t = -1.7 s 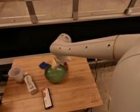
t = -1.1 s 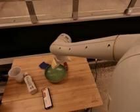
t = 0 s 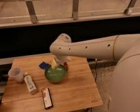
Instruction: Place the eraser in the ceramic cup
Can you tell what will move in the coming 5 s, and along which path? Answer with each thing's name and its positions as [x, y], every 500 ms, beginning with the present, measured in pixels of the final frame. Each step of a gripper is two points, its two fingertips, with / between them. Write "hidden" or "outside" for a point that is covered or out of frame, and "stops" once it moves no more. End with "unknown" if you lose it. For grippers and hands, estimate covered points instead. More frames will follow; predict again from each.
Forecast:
whiteboard eraser: [47, 98] [47, 98] [47, 98] [47, 98] [47, 98] [47, 98] [47, 98] [47, 98] [47, 98] [47, 98] [46, 93]
robot's right gripper: [54, 68]/[68, 60] [54, 68]/[68, 61] [48, 74]/[63, 66] [41, 87]/[56, 76] [40, 89]/[55, 79] [39, 92]/[53, 81] [39, 96]/[53, 85] [38, 99]/[52, 89] [40, 98]/[49, 91] [44, 94]/[46, 93] [45, 89]/[45, 89]

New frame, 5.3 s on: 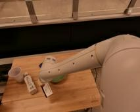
whiteboard eraser: [45, 88] [41, 75] [32, 70] [23, 66] [12, 63] [8, 63] [8, 63] [10, 64] [9, 64] [8, 63] [9, 65]
robot's right gripper: [43, 82]/[44, 81] [39, 70]/[40, 69] [33, 62]/[34, 62] [23, 59]/[23, 59] [6, 60]/[7, 59] outside/[0, 59] outside/[0, 59] [5, 61]/[6, 60] [1, 59]/[2, 58] [1, 60]/[2, 59] [2, 62]/[2, 62]

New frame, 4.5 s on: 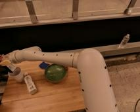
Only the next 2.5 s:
whiteboard eraser: [8, 63] [9, 65] [11, 66] [12, 67] [13, 69] [13, 71]
robot's right gripper: [1, 60]/[2, 59] [2, 62]/[2, 62] [6, 64]/[7, 63] [4, 67]/[9, 61] [3, 71]/[12, 58] [3, 71]/[12, 57]

